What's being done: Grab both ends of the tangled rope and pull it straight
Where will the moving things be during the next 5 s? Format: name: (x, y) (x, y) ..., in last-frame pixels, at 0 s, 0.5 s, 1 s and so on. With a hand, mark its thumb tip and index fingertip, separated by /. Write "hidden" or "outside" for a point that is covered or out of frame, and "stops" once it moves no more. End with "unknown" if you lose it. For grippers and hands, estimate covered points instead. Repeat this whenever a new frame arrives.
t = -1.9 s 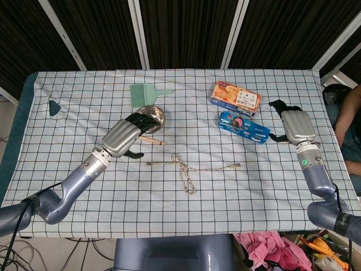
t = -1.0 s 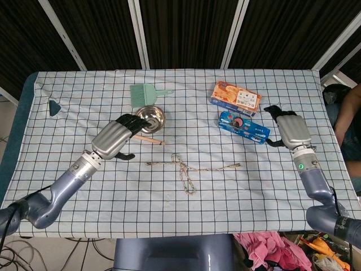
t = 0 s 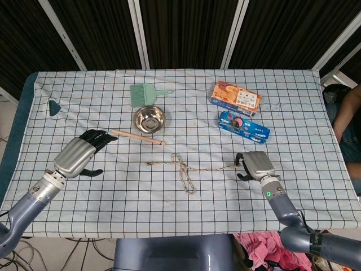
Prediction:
left robot hand: (103, 171)/(118, 138) (107, 173)/(122, 142) (107, 173)/(123, 142) (107, 173)/(123, 142) (107, 173)/(122, 142) (107, 172)/(122, 142) (114, 173)/(129, 148) (131, 169)/(142, 152) (144, 167)/(151, 156) (146, 167)/(151, 159) (149, 167)/(153, 160)
right robot hand: (237, 174)/(236, 165) (229, 168)/(229, 161) (233, 167)/(234, 163) (234, 169)/(234, 164) (233, 169)/(234, 165) (232, 168)/(233, 165) stops

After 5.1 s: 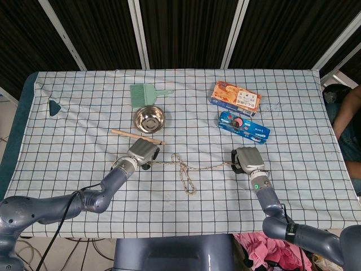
beige braided rope: (188, 170) (189, 169) (189, 169) (189, 169) (189, 169) (189, 168) (191, 162) (195, 155) (201, 151) (203, 151) (204, 160)
left robot hand: (149, 167)/(153, 160) (152, 166)/(155, 161) (152, 165)/(153, 161) (150, 165)/(152, 162) (149, 165)/(152, 162) (149, 163)/(152, 160) (145, 159)/(148, 155) (135, 151)/(139, 147) (120, 145)/(124, 139) (103, 145)/(107, 139) (95, 146)/(99, 139)
right robot hand: (232, 165)/(234, 163) (233, 165)/(234, 162) (233, 165)/(234, 162) (233, 165)/(234, 162) (233, 165)/(234, 162) (234, 165)/(235, 161) (240, 163)/(241, 160) (257, 162)/(258, 158) (276, 162)/(278, 159) (294, 163)/(296, 160) (307, 166)/(309, 163)

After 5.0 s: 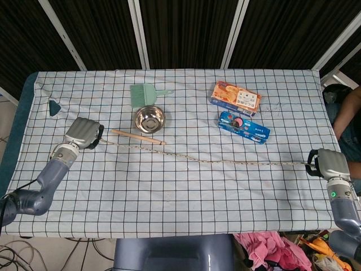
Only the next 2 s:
beige braided rope: (204, 160) (203, 163) (198, 165) stops
left robot hand: (95, 146)/(99, 139) (93, 150)/(97, 144) (93, 155)/(101, 130) (80, 149)/(86, 115) (49, 167)/(47, 127)
right robot hand: (307, 166)/(309, 163) (304, 172)/(306, 167) (304, 178)/(307, 152) (315, 168)/(325, 133) (314, 181)/(325, 142)

